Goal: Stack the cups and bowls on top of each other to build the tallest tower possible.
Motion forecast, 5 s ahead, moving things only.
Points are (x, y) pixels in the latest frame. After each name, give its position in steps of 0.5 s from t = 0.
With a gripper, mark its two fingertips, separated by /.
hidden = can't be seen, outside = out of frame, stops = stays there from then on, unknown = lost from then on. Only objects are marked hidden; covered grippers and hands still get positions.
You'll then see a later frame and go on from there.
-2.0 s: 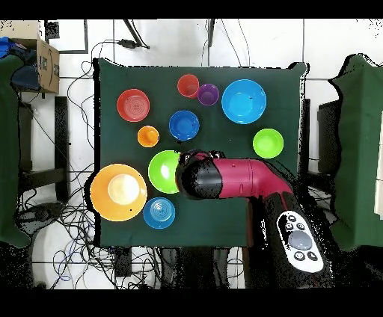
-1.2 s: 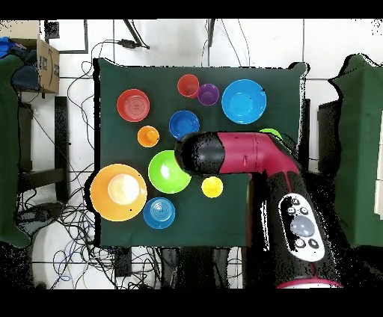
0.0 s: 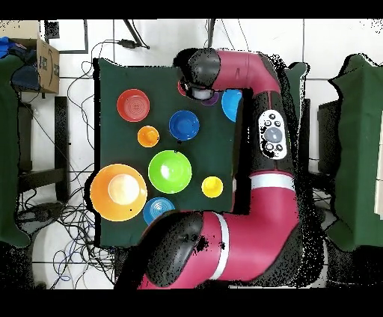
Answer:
gripper: (195, 86)/(207, 86) (191, 82)/(203, 82) (195, 81)/(207, 81) (196, 81)/(208, 82) (186, 88)/(198, 88) (180, 99)/(192, 98) (188, 99)/(199, 98) (196, 103)/(208, 101) (201, 107)/(212, 104) (200, 105)/(211, 103) (195, 106)/(206, 104)

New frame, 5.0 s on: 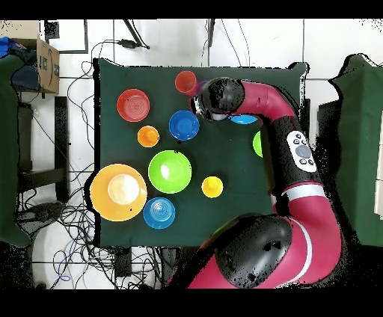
gripper: (195, 107)/(206, 104) (193, 104)/(204, 100) (189, 101)/(200, 98) (195, 103)/(206, 99) (200, 102)/(211, 99) (201, 102)/(212, 98) (198, 103)/(210, 99) (196, 101)/(208, 97) (196, 99)/(207, 95) (195, 102)/(206, 98) (195, 107)/(205, 104)

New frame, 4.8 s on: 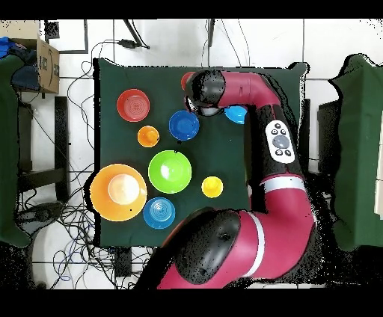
purple cup: hidden hidden hidden hidden hidden (216, 102) (218, 101) (224, 105) (231, 122) hidden hidden
gripper: (195, 106)/(206, 102) (196, 107)/(206, 104) (206, 102)/(206, 102) (206, 103)/(206, 103) (206, 106)/(206, 106) (204, 106)/(204, 106) (207, 106)/(207, 106) (214, 110)/(214, 110) (220, 126)/(220, 126) (226, 144)/(226, 144) (227, 153)/(227, 153)

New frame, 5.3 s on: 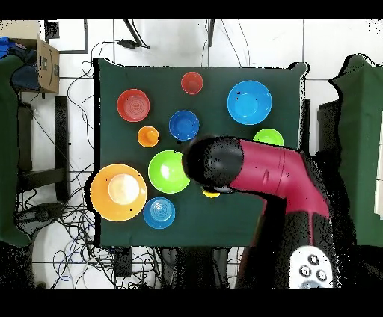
purple cup: hidden (233, 199) (227, 205) (224, 203) (222, 203) (221, 205) (220, 208) (219, 209) (220, 208) (222, 205) (221, 204)
gripper: (225, 163)/(225, 163) (221, 195)/(221, 195) (216, 203)/(216, 203) (214, 198)/(214, 198) (212, 200)/(212, 200) (211, 201)/(211, 201) (211, 204)/(211, 204) (209, 206)/(209, 206) (211, 204)/(211, 204) stops

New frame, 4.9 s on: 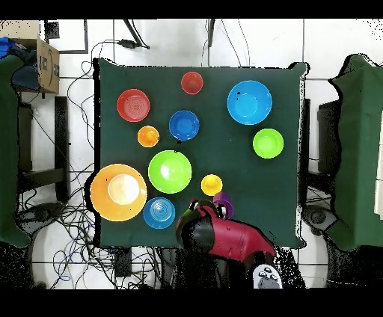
purple cup: (222, 205) (219, 203) (217, 197) (216, 195) (214, 194) (211, 194) (210, 193) (211, 189) (212, 184) (213, 181) (217, 180)
yellow cup: (211, 185) (211, 185) (211, 185) (211, 185) (212, 187) (211, 188) (211, 189) (211, 186) (212, 183) (213, 179) (217, 179)
gripper: (213, 201)/(213, 201) (210, 199)/(210, 199) (207, 194)/(207, 194) (206, 192)/(206, 192) (204, 193)/(204, 193) (202, 193)/(202, 193) (201, 190)/(201, 190) (202, 185)/(202, 185) (204, 181)/(204, 181) (205, 177)/(205, 177) (207, 177)/(207, 177)

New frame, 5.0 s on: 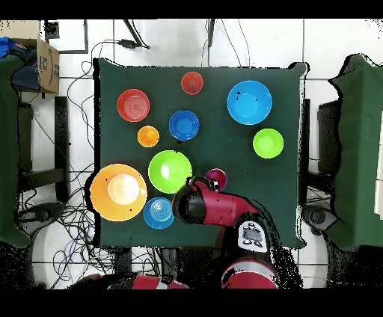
purple cup: (217, 180) (220, 181) (224, 183) (227, 184) (229, 187) stops
yellow cup: (217, 179) (220, 180) (224, 181) (227, 183) (229, 185) stops
gripper: (208, 177)/(208, 177) (212, 178)/(212, 178) (216, 180)/(216, 180) (218, 182)/(218, 182) (220, 185)/(220, 185) (222, 186)/(222, 186) (222, 186)/(222, 186) (221, 183)/(221, 183) (219, 182)/(221, 183) (214, 182)/(225, 183) (214, 182)/(225, 184)

